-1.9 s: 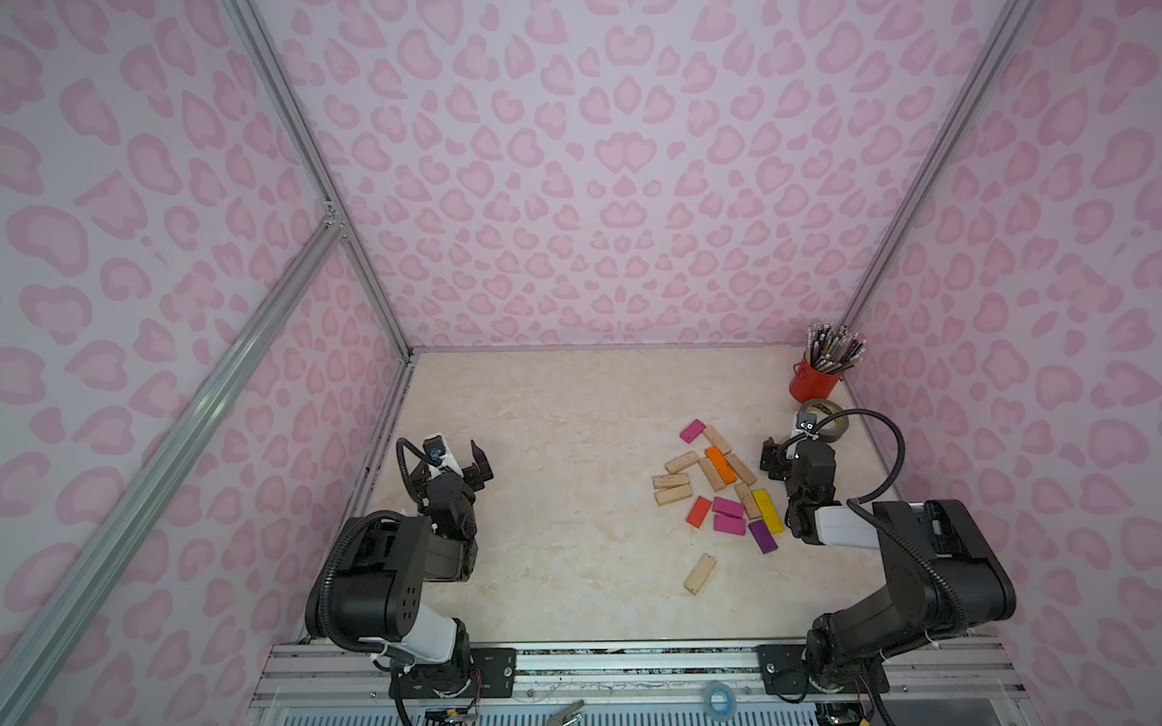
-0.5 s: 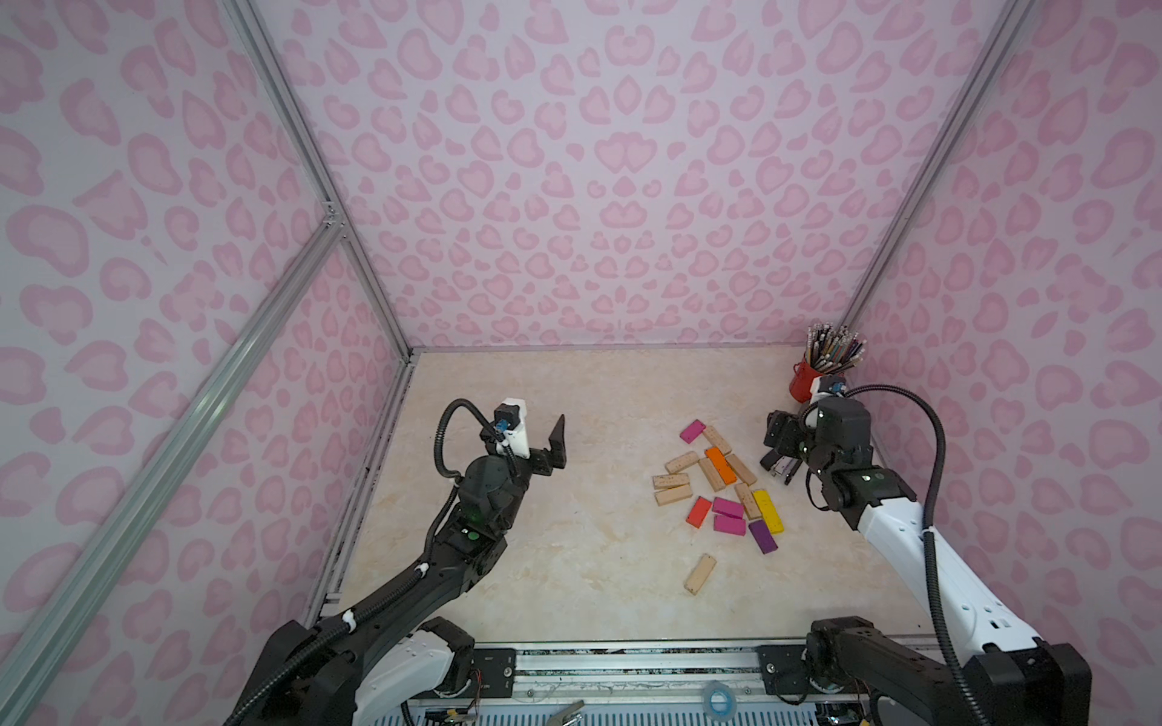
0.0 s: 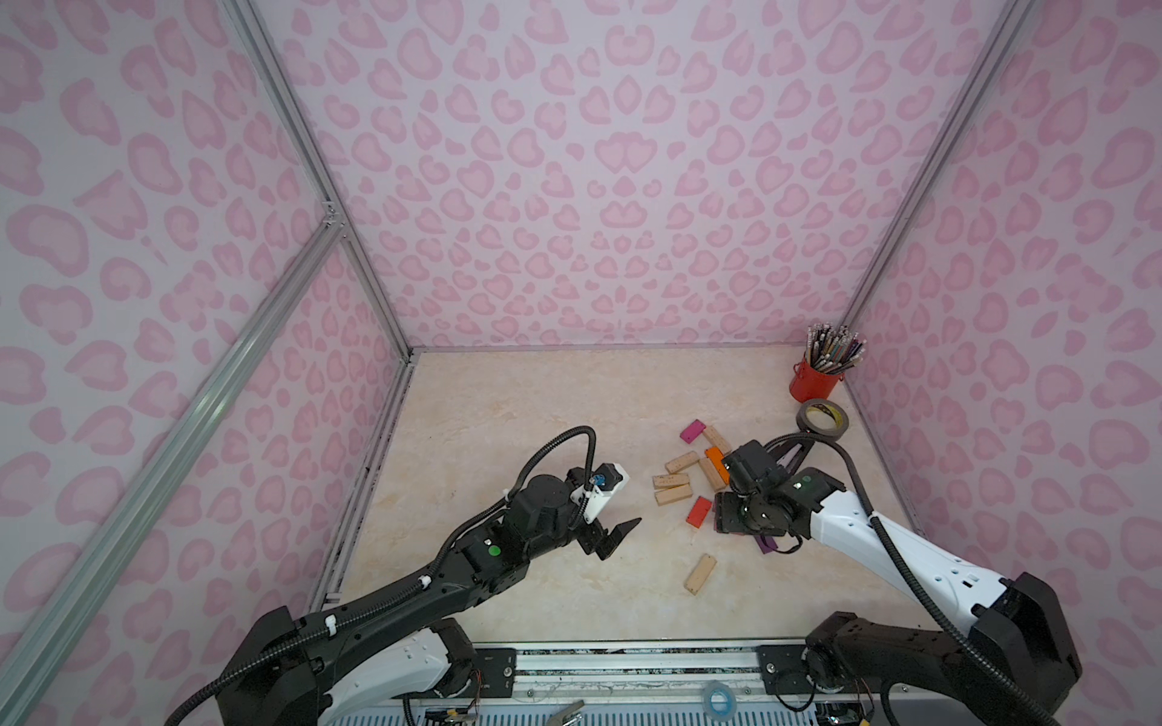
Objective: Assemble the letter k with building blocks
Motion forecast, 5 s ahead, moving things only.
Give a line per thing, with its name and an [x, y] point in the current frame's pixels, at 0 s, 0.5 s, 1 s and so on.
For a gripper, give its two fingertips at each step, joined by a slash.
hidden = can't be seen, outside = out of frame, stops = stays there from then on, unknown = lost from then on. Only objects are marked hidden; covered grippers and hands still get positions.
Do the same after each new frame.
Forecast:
plain wooden block: [699, 574] [702, 564] [705, 554] [678, 504] [612, 455] [607, 450] [606, 450] [606, 450] [608, 447] [562, 422] [514, 400]
robot's left gripper: [610, 480]/[640, 522] [620, 510]/[638, 561] [620, 513]/[638, 564] [538, 452]/[578, 466] [500, 449]/[543, 444] [528, 444]/[551, 439] [578, 429]/[596, 426] [595, 438]/[614, 437] [601, 444]/[611, 444] [566, 420]/[577, 419] [505, 396]/[515, 394]
robot's right gripper: [718, 519]/[752, 522] [697, 564]/[730, 571] [707, 570]/[720, 573] [663, 477]/[674, 478] [602, 444]/[611, 444] [603, 441]/[622, 442] [664, 446]/[701, 451] [674, 458]/[714, 462] [673, 457]/[714, 461] [669, 450]/[709, 454] [659, 450]/[701, 453]

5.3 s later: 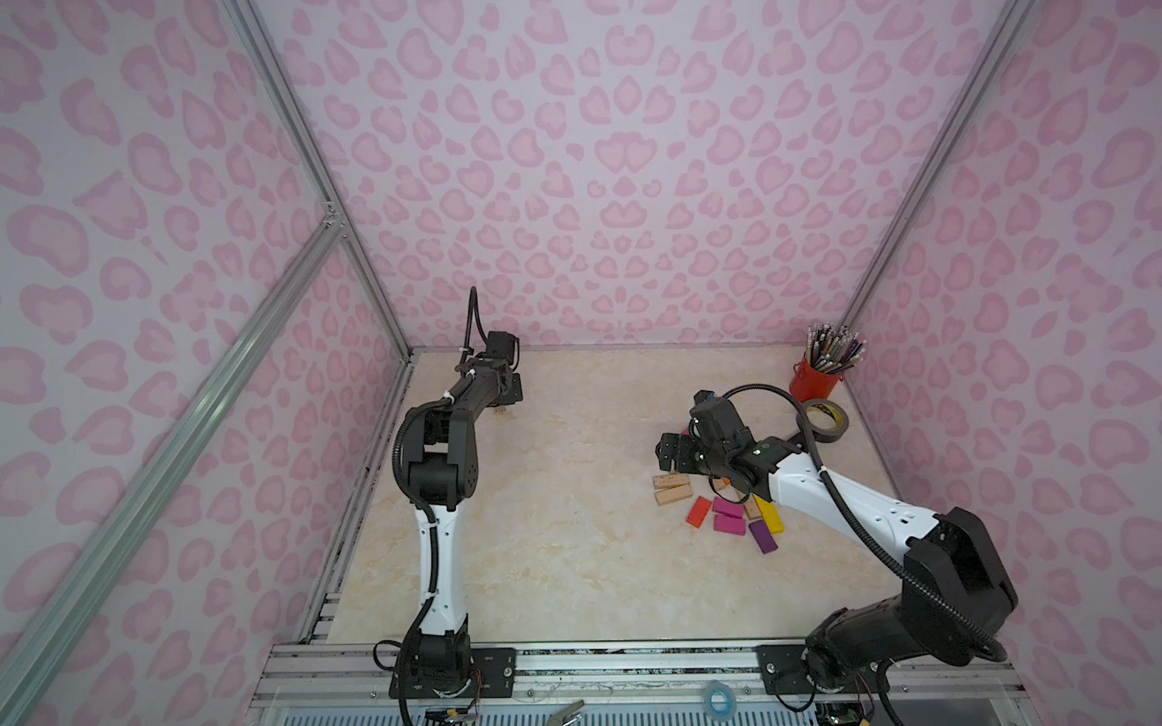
robot's left gripper: [496, 397]/[506, 396] [494, 401]/[504, 400] [495, 400]/[510, 399] [496, 397]/[513, 396] [551, 384]/[574, 385] [613, 434]/[637, 453] [616, 436]/[643, 465] [617, 434]/[645, 464] [600, 425]/[628, 446] [528, 426]/[559, 426] [506, 440]/[537, 431]
robot's right gripper: [657, 450]/[698, 453] [655, 448]/[695, 452] [654, 443]/[693, 447] [657, 442]/[696, 446] [693, 445]/[736, 449] [722, 471]/[754, 471] [741, 474]/[765, 474] [737, 474]/[754, 474] [730, 452]/[740, 453] [637, 454]/[646, 454] [595, 449]/[604, 451]

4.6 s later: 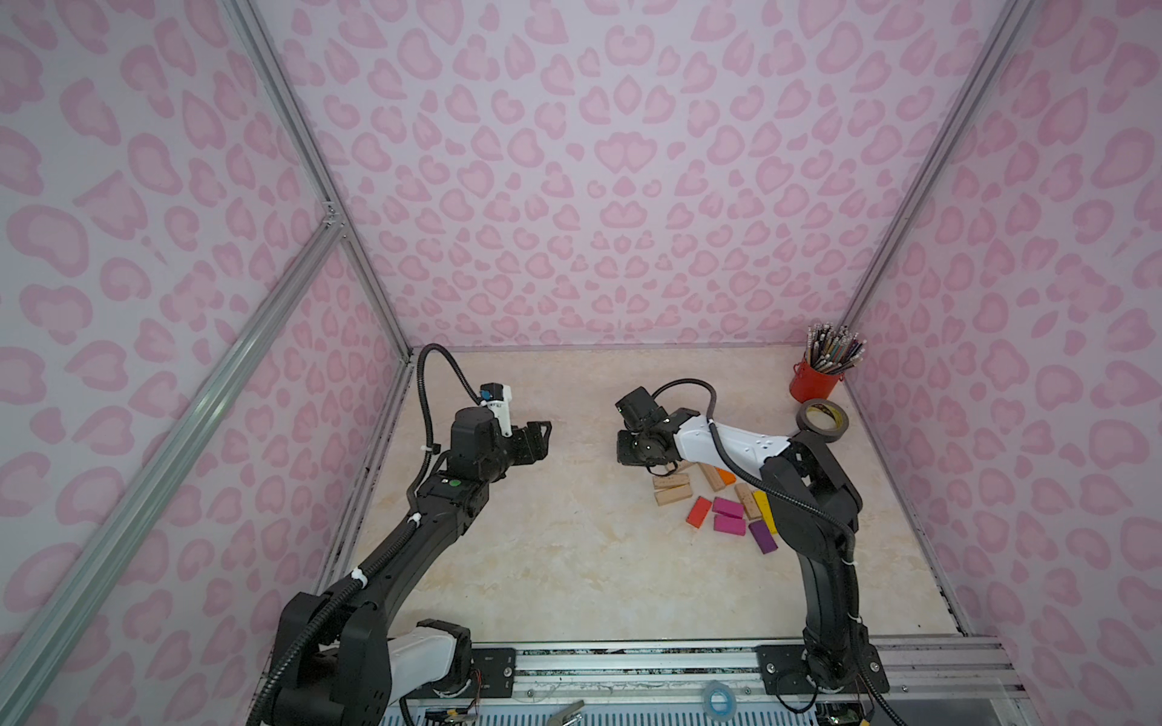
plain wooden block: hidden hidden [596, 443] [596, 443] [596, 443] [597, 442] [597, 441] [582, 438] [513, 439] [493, 439] [494, 438]
robot's left gripper: [518, 429]/[550, 425] [505, 442]/[536, 432] [532, 432]/[560, 424] [578, 419]/[599, 417] [590, 433]/[606, 433] [593, 434]/[604, 434] [593, 435]/[606, 435] [584, 436]/[594, 435] [505, 429]/[515, 426] [486, 436]/[496, 434] [491, 433]/[503, 432]
robot's right gripper: [623, 454]/[633, 455] [591, 448]/[603, 450] [603, 451]/[623, 453] [647, 458]/[684, 459] [650, 463]/[687, 463] [650, 460]/[687, 460] [650, 458]/[688, 459] [650, 458]/[688, 459] [633, 453]/[676, 452] stops

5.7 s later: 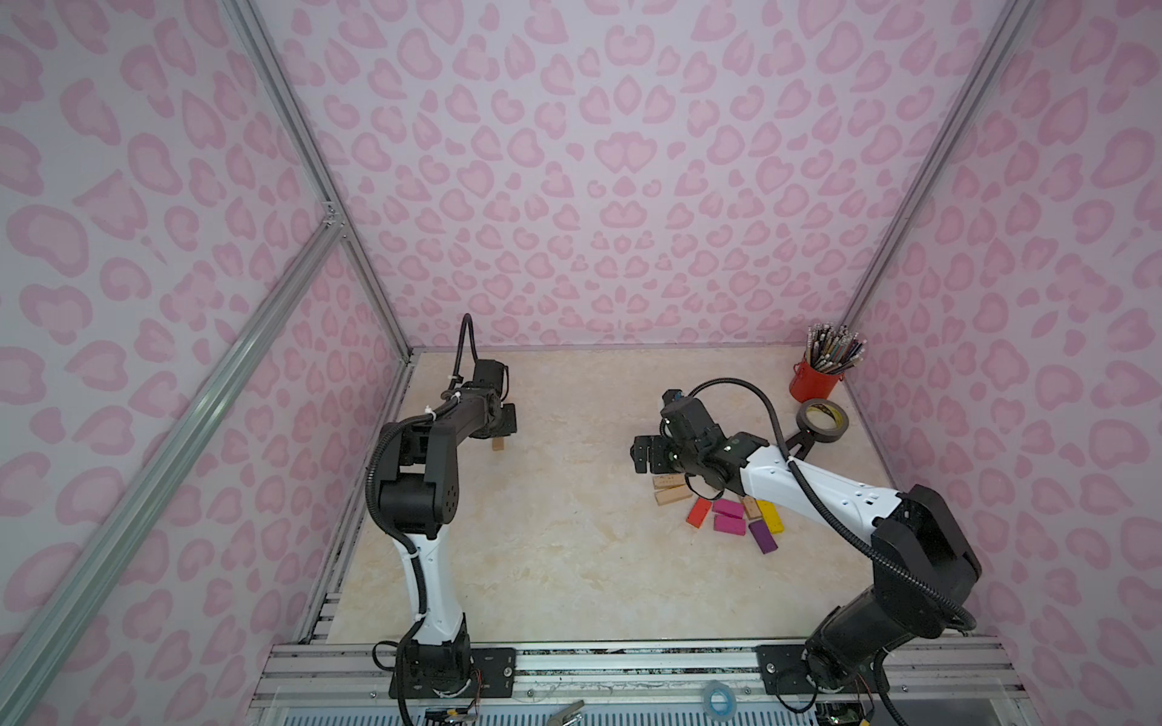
robot's left gripper: [492, 428]/[504, 427] [494, 424]/[506, 423] [498, 425]/[510, 424] [495, 425]/[507, 424] [495, 425]/[507, 424] [496, 425]/[509, 424] [496, 424]/[508, 423] [495, 424]/[507, 423] [495, 424]/[508, 423] [496, 424]/[509, 423] [493, 408]/[513, 405]

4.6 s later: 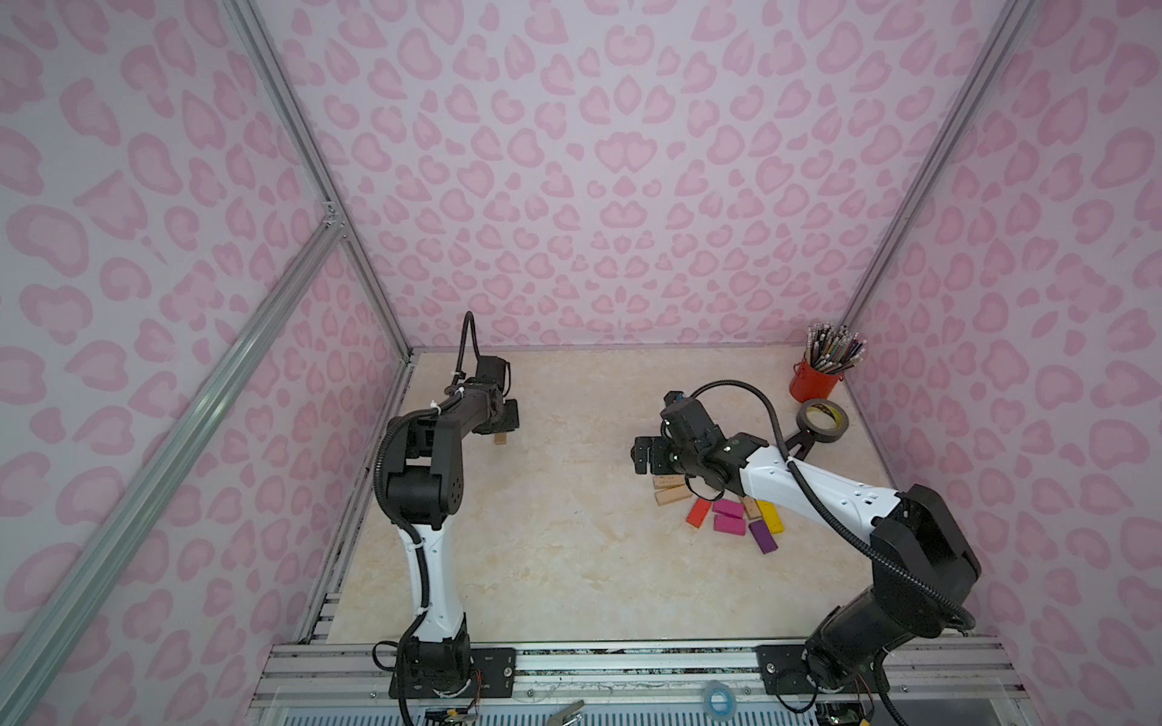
plain wooden block: hidden hidden hidden [715, 439] [717, 439] [723, 439] hidden hidden [585, 468] stops
robot's left gripper: [495, 424]/[509, 423] [501, 400]/[523, 397] [583, 421]/[608, 437] [575, 422]/[609, 450] [571, 424]/[606, 448] [568, 423]/[603, 446] [489, 408]/[530, 407] [469, 416]/[510, 407] [484, 420]/[519, 409] [556, 442]/[581, 437] [574, 451]/[594, 448]
robot's right gripper: [632, 453]/[675, 452] [663, 440]/[705, 444] [701, 461]/[733, 462] [713, 453]/[745, 452] [705, 446]/[731, 445] [719, 441]/[729, 441] [626, 450]/[636, 450] [579, 466]/[589, 466] [575, 463]/[593, 463] [630, 458]/[671, 455] [645, 462]/[691, 460]

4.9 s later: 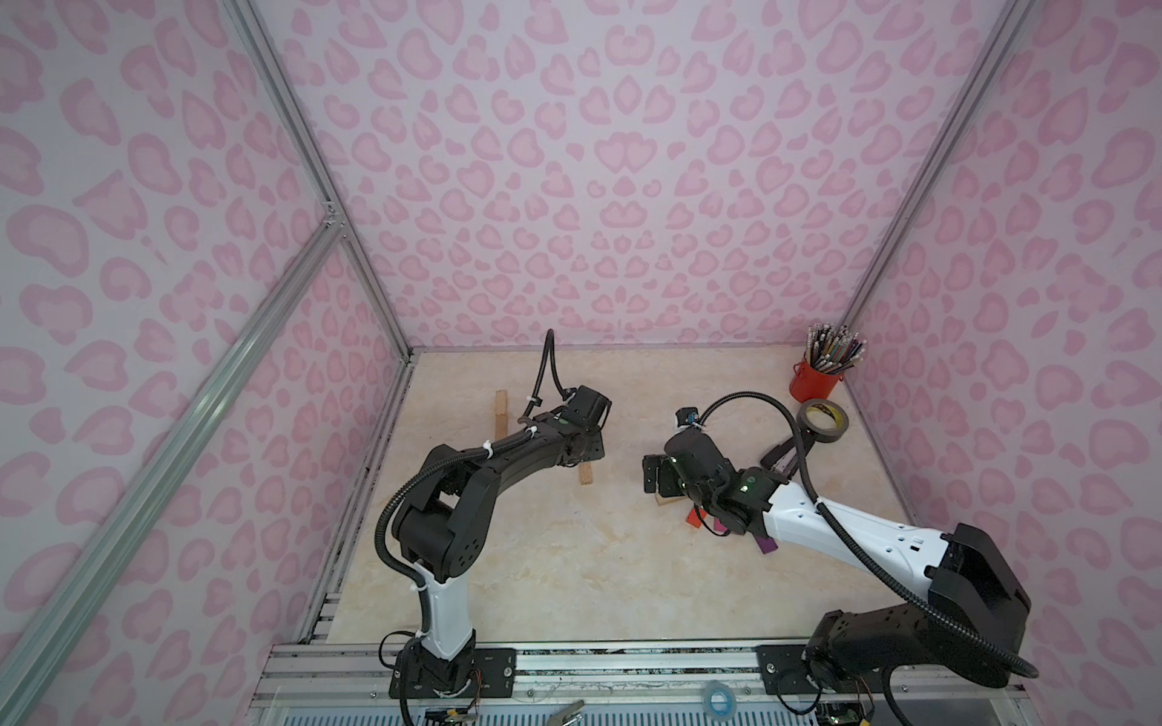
plain wooden block: [585, 468] [585, 468] [577, 466] [522, 458] [491, 459] stops
robot's left gripper: [573, 449]/[593, 446] [576, 458]/[594, 457] [572, 458]/[583, 457] [501, 451]/[513, 448] [486, 450]/[497, 448] [491, 458]/[502, 457] stops

